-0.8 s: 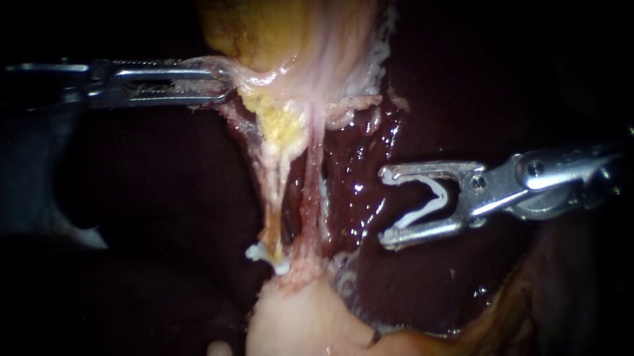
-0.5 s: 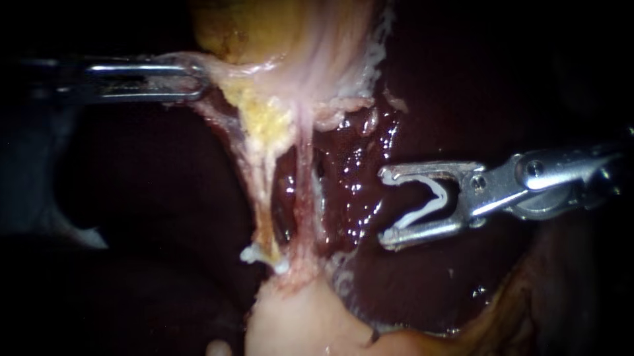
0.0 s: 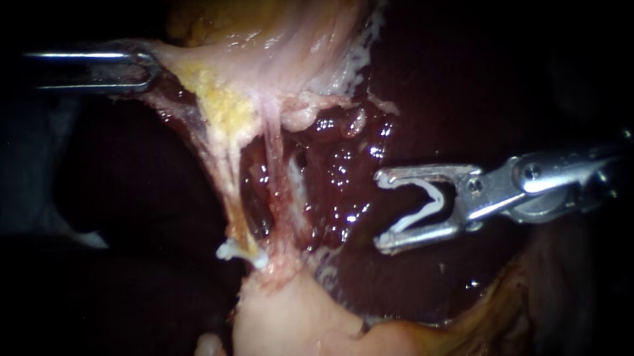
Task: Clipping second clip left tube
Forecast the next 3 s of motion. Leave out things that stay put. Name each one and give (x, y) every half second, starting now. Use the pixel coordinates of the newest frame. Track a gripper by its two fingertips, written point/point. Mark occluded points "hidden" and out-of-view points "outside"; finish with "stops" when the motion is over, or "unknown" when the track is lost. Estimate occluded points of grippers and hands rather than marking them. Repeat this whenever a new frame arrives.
white surgical clip: (413, 207) (336, 241) (293, 224) (260, 239) (232, 253) (224, 266) (216, 280)
right gripper: (377, 178)/(377, 244) (300, 218)/(300, 282) (261, 203)/(256, 259) (228, 218)/(224, 274) (200, 234)/(198, 287) (192, 256)/(190, 291) (184, 278)/(182, 294)

